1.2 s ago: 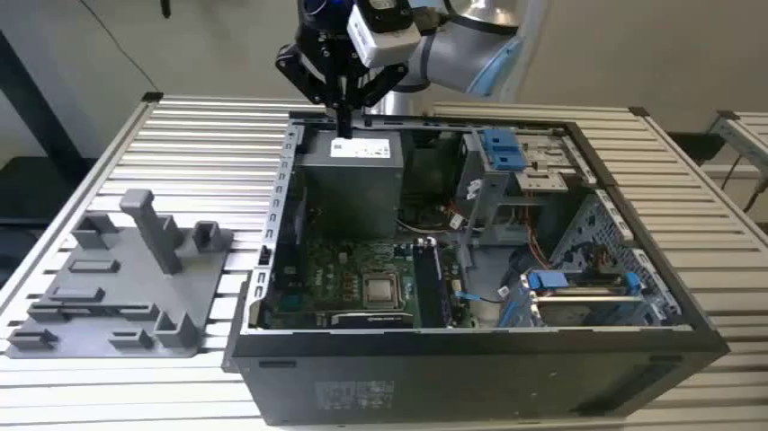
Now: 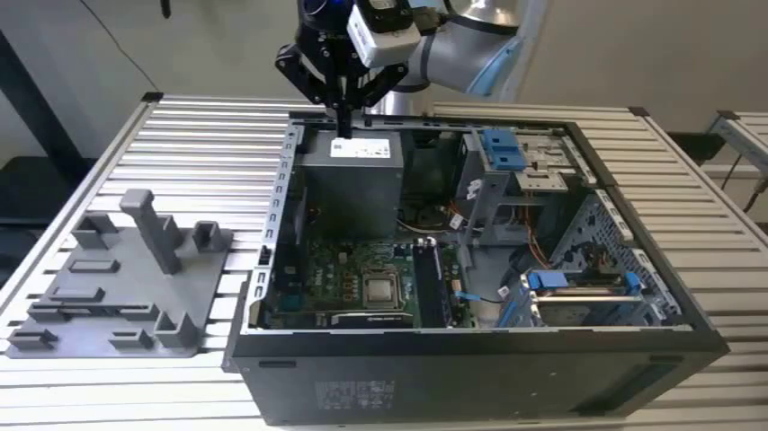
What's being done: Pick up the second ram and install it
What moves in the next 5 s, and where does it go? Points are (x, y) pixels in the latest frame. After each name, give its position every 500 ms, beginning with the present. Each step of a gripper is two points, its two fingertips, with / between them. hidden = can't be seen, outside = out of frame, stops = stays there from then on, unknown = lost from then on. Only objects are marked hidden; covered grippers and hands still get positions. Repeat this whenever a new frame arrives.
gripper: (344, 133)/(343, 133) (340, 133)/(340, 133) (332, 134)/(332, 134) (327, 134)/(326, 134) (316, 133)/(316, 133) (309, 133)/(308, 133) (304, 133)/(303, 133) (299, 133)/(298, 133) (293, 133)/(293, 133) (289, 134)/(289, 134) (285, 134)/(285, 134)

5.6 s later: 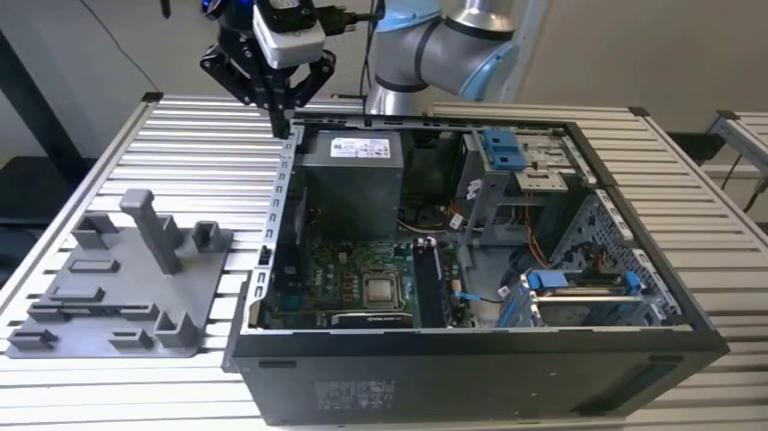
gripper: (281, 134)/(280, 134) (277, 135)/(277, 135) (273, 135)/(272, 135) (265, 135)/(264, 135) (254, 135)/(254, 135) (242, 135)/(242, 135) (231, 135)/(230, 135) (218, 136)/(217, 136) (208, 137)/(207, 137) (200, 138)/(200, 138) (194, 138)/(194, 138)

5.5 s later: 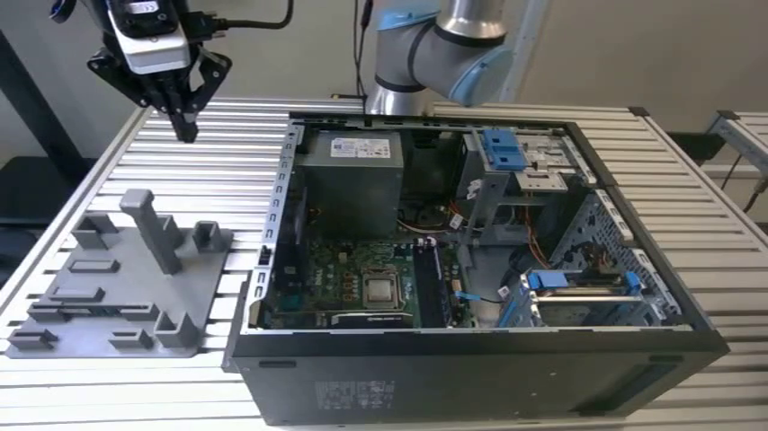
gripper: (187, 139)/(186, 139) (178, 140)/(178, 140) (170, 141)/(170, 141) (162, 142)/(161, 142) (153, 144)/(152, 144) (143, 145)/(142, 145) (127, 145)/(127, 145) (110, 146)/(109, 146) (99, 146)/(98, 146) (91, 146)/(91, 146) (84, 147)/(83, 147)

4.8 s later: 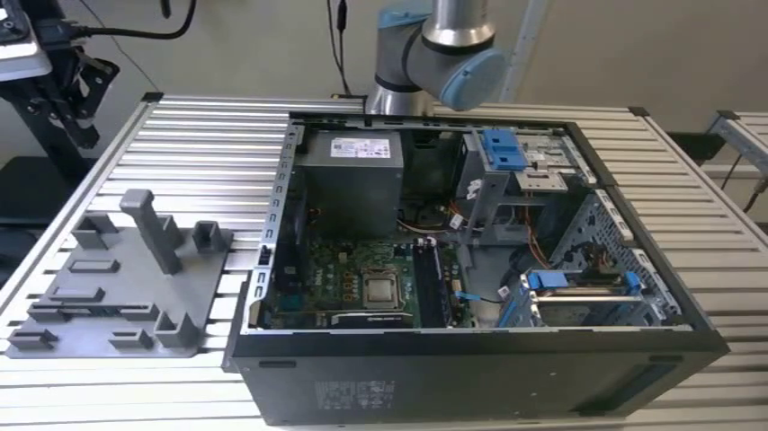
gripper: (87, 147)/(86, 147) (78, 147)/(77, 147) (72, 147)/(71, 147) (72, 148)/(71, 148) (69, 151)/(69, 151) (65, 156)/(64, 156) (60, 162)/(59, 162) (55, 168)/(55, 168) (50, 174)/(49, 174) (45, 181)/(44, 181) (39, 189)/(38, 189)

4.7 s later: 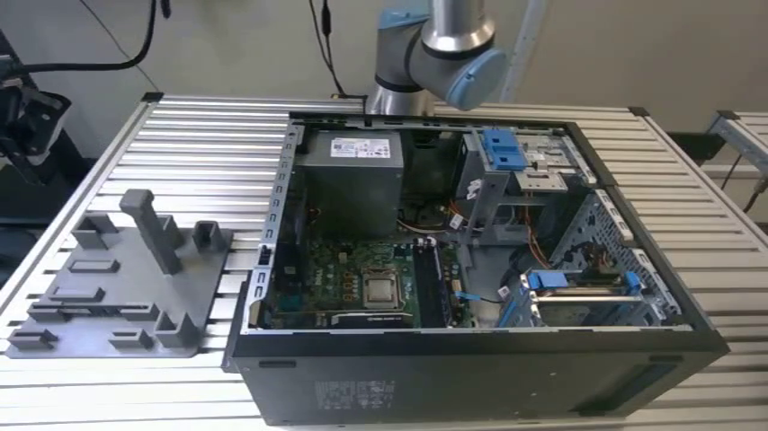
gripper: (42, 184)/(42, 184) (36, 192)/(35, 192) (28, 203)/(27, 203) (18, 215)/(18, 215) (11, 226)/(10, 226) stops

